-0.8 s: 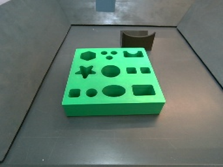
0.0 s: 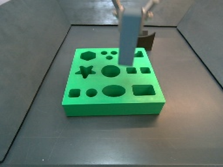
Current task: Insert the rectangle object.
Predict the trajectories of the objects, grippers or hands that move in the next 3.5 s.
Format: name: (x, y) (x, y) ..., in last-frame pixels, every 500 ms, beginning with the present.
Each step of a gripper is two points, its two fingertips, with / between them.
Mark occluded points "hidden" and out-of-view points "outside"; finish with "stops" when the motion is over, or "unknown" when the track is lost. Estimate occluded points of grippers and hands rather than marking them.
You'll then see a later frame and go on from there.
blue rectangular block: (129, 37) (140, 56) (141, 58) (142, 64) (145, 70) (146, 72) (147, 78) (148, 84)
gripper: (140, 32)/(122, 30) (151, 52)/(134, 48) (152, 55)/(136, 49) (154, 62)/(140, 55) (160, 72)/(148, 62) (155, 75)/(149, 64) (157, 78)/(154, 66) (153, 93)/(150, 82)

